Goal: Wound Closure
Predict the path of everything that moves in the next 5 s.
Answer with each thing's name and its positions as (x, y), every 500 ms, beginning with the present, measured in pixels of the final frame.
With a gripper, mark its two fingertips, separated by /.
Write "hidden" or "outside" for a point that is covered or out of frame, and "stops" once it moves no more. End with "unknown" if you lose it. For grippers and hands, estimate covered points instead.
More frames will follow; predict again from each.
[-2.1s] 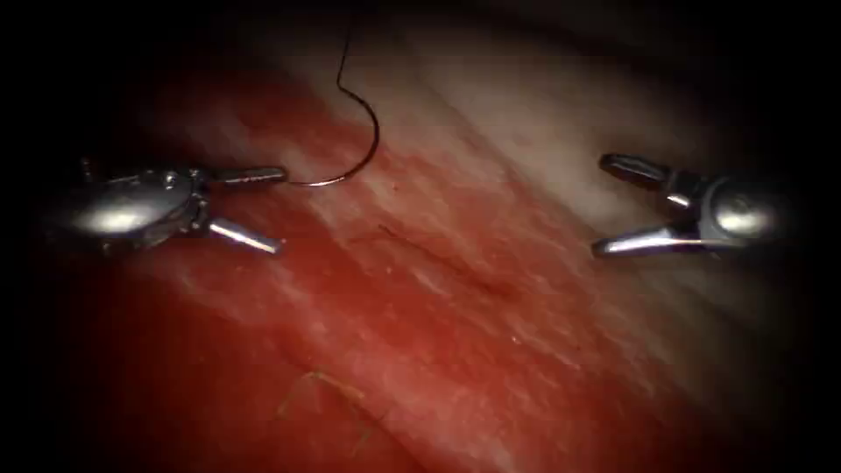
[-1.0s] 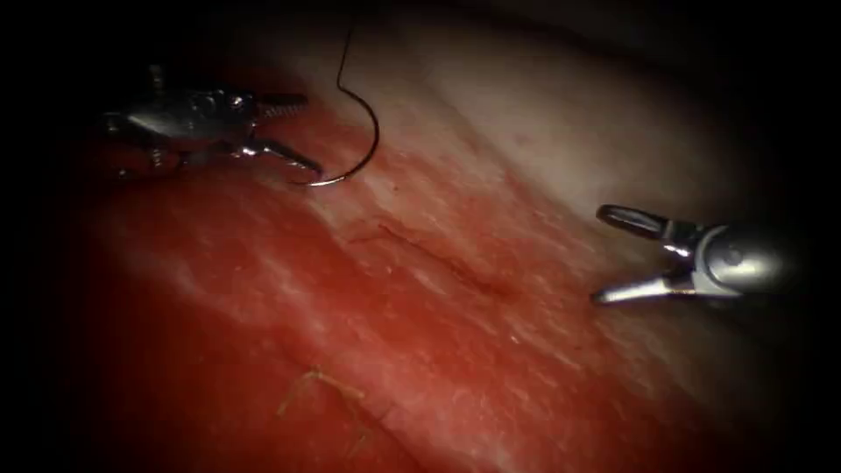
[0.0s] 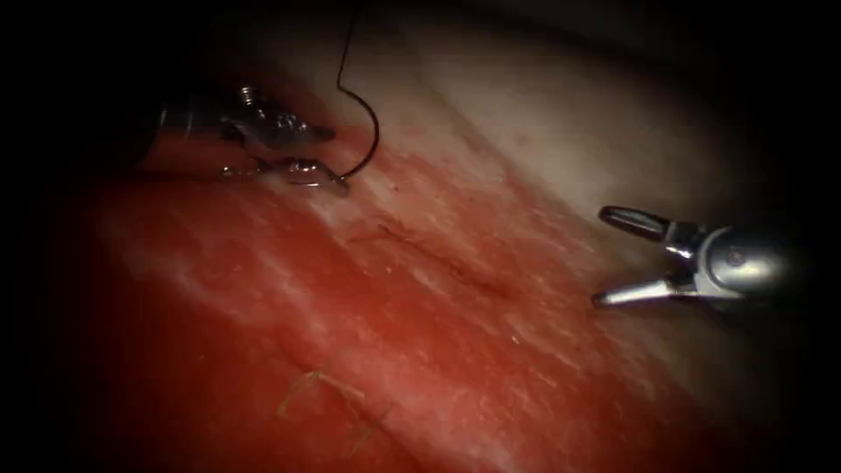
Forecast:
curved suture needle: (357, 148) (368, 142) (379, 142) (399, 148) (421, 156) (436, 159) (440, 155) (476, 155) (528, 157) (565, 157) (533, 150)
thin suture thread: (347, 45) (378, 40) (392, 29) (411, 26) (433, 26) (447, 26) (452, 26) (484, 23) (538, 21) (589, 20) (570, 18)
left gripper: (334, 134)/(347, 192) (343, 168)/(346, 186) (343, 180)/(345, 194) (359, 184)/(362, 199) (378, 187)/(384, 204) (391, 190)/(397, 207) (392, 191)/(397, 208) (379, 164)/(386, 191) (367, 122)/(378, 178) (382, 86)/(403, 179) (438, 106)/(469, 189)
right gripper: (601, 213)/(593, 300) (599, 210)/(593, 297) (581, 163)/(556, 235) (535, 122)/(498, 184) (483, 86)/(438, 141) (451, 68)/(402, 116) (448, 78)/(403, 120) (465, 68)/(442, 94) (498, 68)/(491, 83) (525, 75)/(522, 94) (496, 66)/(493, 88)

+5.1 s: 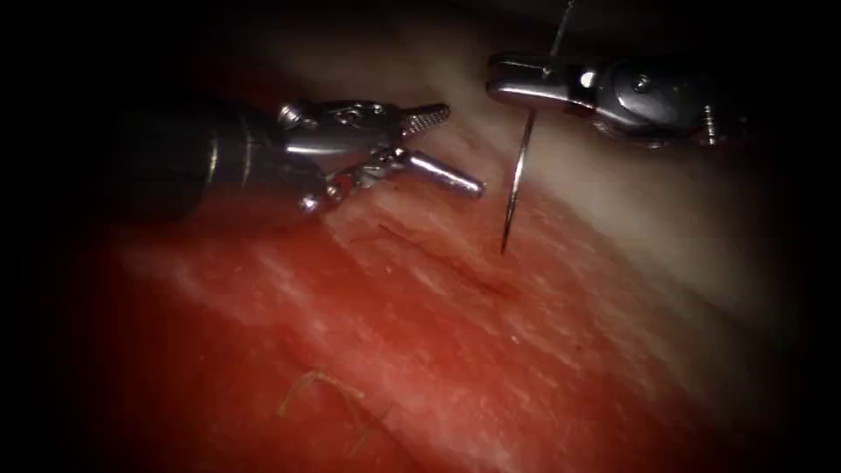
curved suture needle: (527, 148) (486, 146) (474, 148) (463, 157) (446, 162) (439, 158) (450, 148) (464, 148) (474, 147) (470, 146) (467, 150)
thin suture thread: (566, 17) (532, 20) (522, 24) (546, 38) (500, 44) (487, 35) (485, 30) (482, 31) (479, 33) (477, 36) (475, 40)
left gripper: (449, 110)/(482, 191) (462, 127)/(493, 192) (495, 171)/(497, 181) (485, 174)/(484, 182) (474, 165)/(474, 172) (465, 167)/(465, 173) (450, 153)/(452, 168) (412, 127)/(418, 159) (382, 121)/(391, 159) (388, 190)/(390, 206) (394, 223)/(397, 239)
right gripper: (490, 64)/(488, 87) (452, 57)/(448, 83) (439, 62)/(436, 91) (443, 41)/(436, 126) (445, 41)/(430, 125) (441, 45)/(428, 113) (437, 55)/(430, 77) (449, 58)/(440, 79) (458, 61)/(447, 82) (452, 67)/(443, 90) (448, 73)/(439, 96)

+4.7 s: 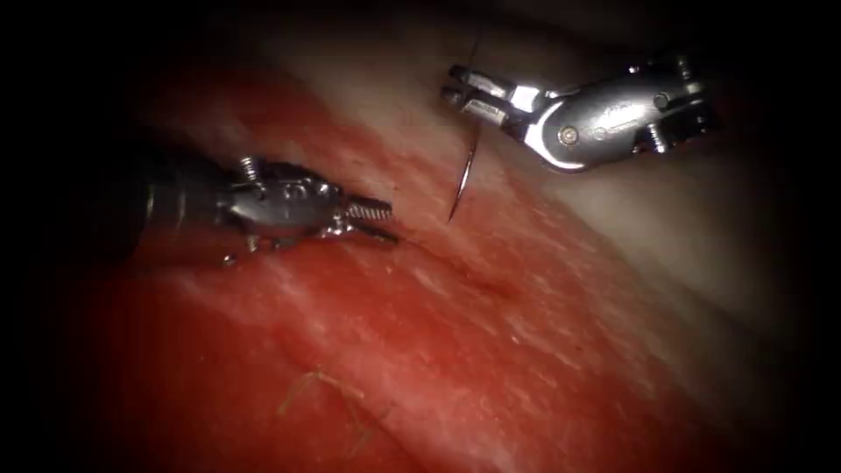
curved suture needle: (469, 148) (465, 151) (448, 148) (440, 150) (435, 155) (433, 161) (431, 164) (425, 178) (416, 200) (418, 210) (447, 176)
thin suture thread: (477, 37) (473, 42) (456, 18) (447, 21) (440, 29) (434, 38) (431, 42) (427, 58) (420, 83) (431, 97) (510, 46)
left gripper: (392, 212)/(397, 240) (396, 230)/(397, 238) (399, 256)/(401, 269) (401, 265)/(403, 290) (398, 265)/(402, 291) (397, 264)/(401, 294) stops
right gripper: (451, 71)/(442, 93) (445, 75)/(438, 97) (426, 84)/(419, 104) (420, 92)/(414, 113) (417, 100)/(411, 120) (413, 106)/(408, 125) (412, 106)/(407, 128) (406, 122)/(401, 144) (396, 148)/(392, 169) (399, 163)/(396, 184) (427, 141)/(419, 160)

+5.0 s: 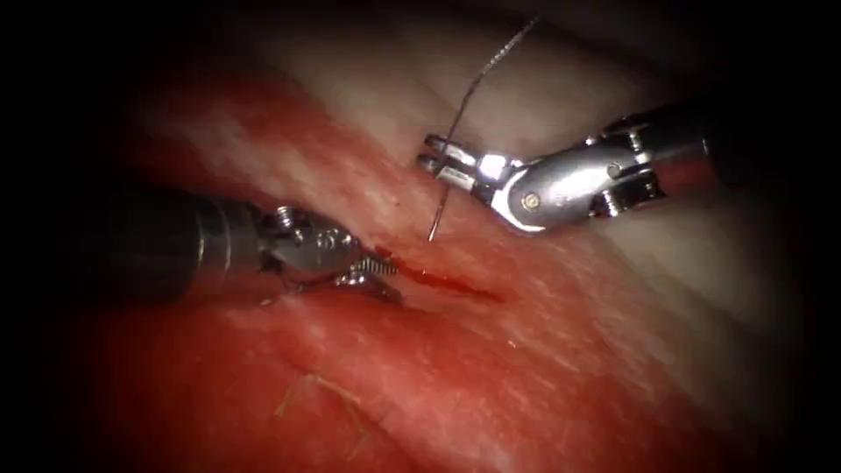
curved suture needle: (447, 176) (463, 154) (457, 147) (451, 156) (435, 191) (424, 214) (419, 225) (419, 229) (420, 232) (422, 234) (422, 239)
thin suture thread: (510, 46) (535, 26) (527, 12) (523, 16) (478, 49) (493, 50) (503, 51) (508, 50) (514, 51) (519, 58) (524, 72)
left gripper: (398, 269)/(402, 300) (398, 273)/(402, 302) (396, 275)/(399, 304) (393, 276)/(397, 304) (393, 273)/(396, 305) (391, 270)/(394, 306) (389, 262)/(384, 304) (387, 253)/(370, 300) (388, 249)/(364, 297) (405, 265)/(388, 299) (419, 279)/(408, 298)
right gripper: (427, 141)/(419, 160) (442, 127)/(432, 147) (435, 134)/(427, 152) (431, 136)/(425, 154) (424, 129)/(418, 143) (410, 167)/(408, 178) (430, 175)/(430, 193) (472, 163)/(474, 195) (506, 155)/(510, 199) (508, 164)/(512, 210) (508, 172)/(513, 219)

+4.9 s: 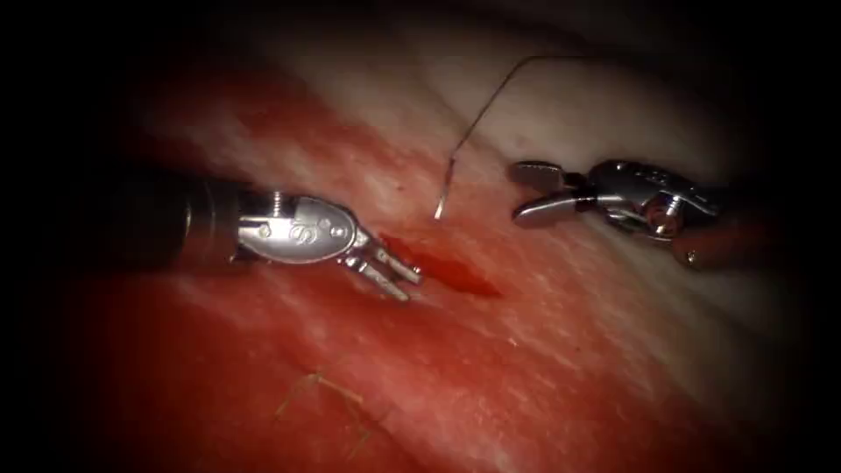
curved suture needle: (423, 236) (415, 248) (406, 259) (389, 276) (380, 265) (408, 163) (431, 126) (446, 153) (460, 177) stops
thin suture thread: (523, 63) (526, 106) (545, 125) (553, 136) (545, 138) (488, 109) (472, 129) stops
left gripper: (419, 279)/(407, 300) (417, 280)/(410, 292) (411, 286)/(405, 301) (393, 296)/(385, 311) (386, 284)/(378, 301) (420, 200)/(418, 225) (445, 183)/(444, 206) (462, 212)/(460, 233) (477, 239)/(476, 258) (479, 242)/(477, 262) (483, 246)/(481, 265)
right gripper: (509, 171)/(514, 218) (506, 175)/(511, 221) (506, 179)/(510, 225) (498, 186)/(501, 233) (495, 191)/(498, 238) (510, 183)/(511, 228) (510, 166)/(506, 189) (489, 151)/(484, 184) (470, 137)/(464, 178) (455, 131)/(448, 169) (443, 131)/(437, 162)

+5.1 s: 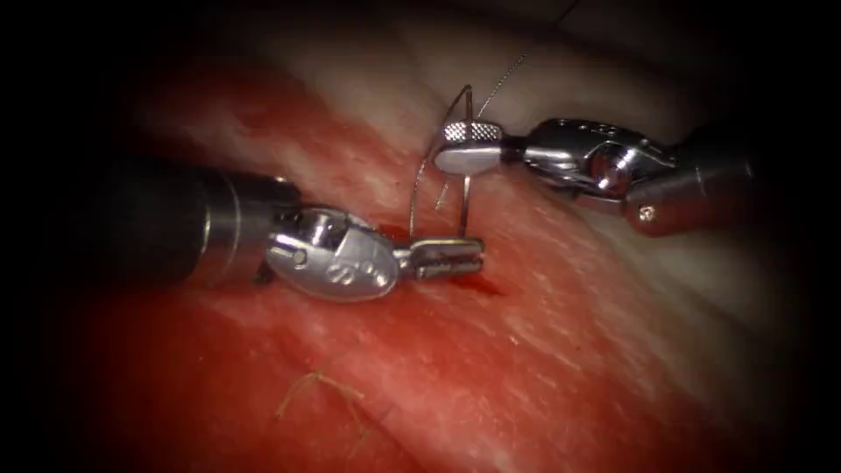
curved suture needle: (467, 180) (480, 180) (484, 181) (474, 193) (468, 188) (467, 188) (466, 188) (465, 188) (466, 188) (462, 181) (432, 186)
thin suture thread: (470, 134) (470, 133) (473, 130) (468, 135) (464, 135) (460, 138) (456, 140) (451, 139) (451, 131) stops
left gripper: (484, 247)/(482, 265) (436, 177)/(452, 335) (356, 248)/(353, 259) (385, 242)/(382, 250) (413, 230)/(410, 236) (418, 239)/(414, 245) (422, 247)/(418, 253) (415, 256)/(406, 260) (416, 255)/(404, 259) (417, 251)/(399, 256) (409, 246)/(394, 253)
right gripper: (442, 131)/(435, 160) (453, 134)/(449, 147) (457, 133)/(453, 146) (455, 130)/(451, 143) (455, 121)/(449, 135) (455, 119)/(449, 134) (456, 118)/(448, 133) (456, 116)/(448, 130) (458, 113)/(450, 129) (457, 107)/(449, 122) (430, 110)/(420, 128)

